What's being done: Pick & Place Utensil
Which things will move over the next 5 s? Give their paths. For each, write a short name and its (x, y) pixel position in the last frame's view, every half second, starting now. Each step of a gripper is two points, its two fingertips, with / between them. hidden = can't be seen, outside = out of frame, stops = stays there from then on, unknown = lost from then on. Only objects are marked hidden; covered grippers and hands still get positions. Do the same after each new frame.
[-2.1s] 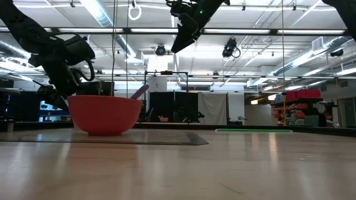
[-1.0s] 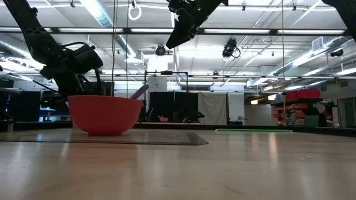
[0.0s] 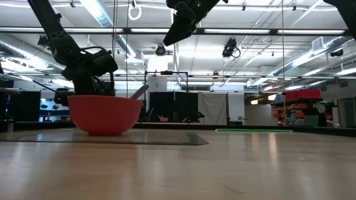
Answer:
robot's left gripper: (79, 108)/(102, 107) (81, 104)/(103, 105) (78, 113)/(101, 115) (83, 116)/(105, 117) (89, 119)/(111, 117) (92, 119)/(114, 116) (99, 110)/(120, 105) (109, 99)/(129, 96) (111, 104)/(131, 99) (102, 108)/(121, 103) (96, 111)/(116, 110)
robot's right gripper: (164, 42)/(165, 44) (164, 42)/(165, 44) (168, 45)/(168, 47) (181, 53)/(182, 55) (209, 30)/(209, 36) (215, 32)/(215, 38) stops

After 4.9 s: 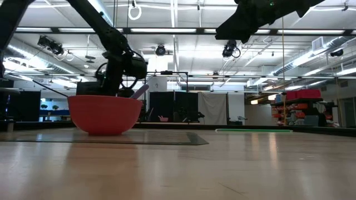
white paper cup: hidden hidden hidden hidden hidden hidden hidden hidden (87, 106) (79, 102) (67, 102)
robot's left gripper: (94, 111)/(114, 110) (91, 113)/(110, 112) (86, 117)/(106, 116) (83, 112)/(103, 112) (82, 111)/(102, 112) (79, 112)/(98, 113) (76, 111)/(95, 112) (81, 109)/(98, 110) (69, 101)/(88, 106) (63, 96)/(84, 103) (51, 100)/(77, 104)

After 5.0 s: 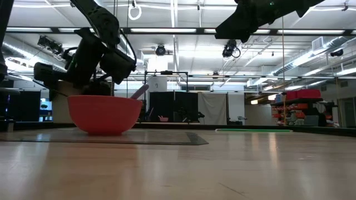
white paper cup: (67, 102) (67, 105) (67, 107) stops
robot's left gripper: (51, 100)/(77, 104) (50, 104)/(77, 107) (52, 104)/(83, 107) (51, 103)/(83, 107) (53, 103)/(86, 106) (72, 77)/(104, 82) (117, 74)/(145, 68) (147, 69)/(172, 57) (146, 57)/(165, 61) (134, 61)/(152, 68) (125, 51)/(142, 48)
robot's right gripper: (215, 31)/(215, 37) (215, 31)/(215, 37) (215, 31)/(215, 37) (215, 31)/(215, 37) (215, 31)/(215, 37) (215, 31)/(215, 37) (215, 30)/(215, 36) (220, 25)/(216, 31) (214, 15)/(211, 23) (217, 52)/(220, 55) (225, 97)/(227, 95)

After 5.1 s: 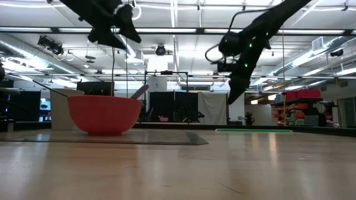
green straw: (254, 131) (254, 131) (254, 131) (257, 131) (259, 131) (263, 121) (201, 73) (176, 50) (156, 32) (155, 38) (156, 41)
robot's left gripper: (126, 47)/(141, 41) (123, 39)/(135, 31) (124, 40)/(136, 29) (125, 41)/(135, 30) (127, 41)/(136, 28) (123, 50)/(130, 39) (121, 52)/(129, 43) (134, 36)/(130, 20) (150, 33)/(152, 18) (157, 34)/(158, 14) (158, 23)/(158, 12)
robot's right gripper: (228, 103)/(228, 101) (237, 127)/(236, 123) (240, 133)/(240, 132) (241, 134)/(241, 133) (240, 134)/(240, 133) (230, 118)/(230, 118) (188, 60)/(189, 61) (163, 6)/(163, 7) outside outside (150, 2)/(150, 4)

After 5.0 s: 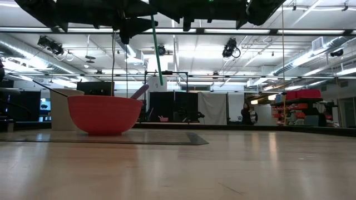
green straw: (156, 41) (154, 40) (144, 39) (102, 38) (80, 54) (76, 73) (80, 85) (84, 88) stops
robot's left gripper: (158, 23)/(158, 12) (158, 18)/(158, 17) (150, 18)/(150, 18) (105, 11)/(105, 11) (88, 43)/(89, 43) (85, 59)/(88, 58) (79, 36)/(85, 30) (102, 34)/(102, 26) (112, 32)/(107, 22) (95, 16)/(86, 4) (91, 23)/(82, 13)
robot's right gripper: (150, 2)/(150, 4) outside/(151, 2) outside outside/(160, 2) outside/(161, 5) outside/(161, 6) outside (206, 6)/(204, 12) (246, 2)/(244, 6) (271, 6)/(270, 8) (283, 13)/(283, 14)

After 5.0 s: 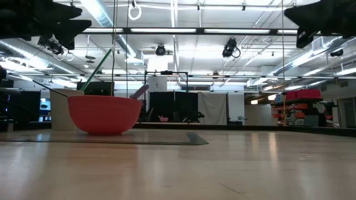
robot's left gripper: (91, 23)/(82, 13) (92, 25)/(84, 15) (91, 34)/(82, 25) (91, 33)/(82, 24) (87, 27)/(85, 25) (86, 32)/(85, 31) (89, 47)/(88, 46) stops
robot's right gripper: (283, 13)/(283, 14) (286, 16)/(286, 16) (282, 27)/(281, 28) (283, 30)/(283, 30) (282, 31)/(281, 32) (282, 31)/(281, 32) (282, 31)/(281, 32) (282, 31)/(281, 32) (283, 55)/(281, 56) stops

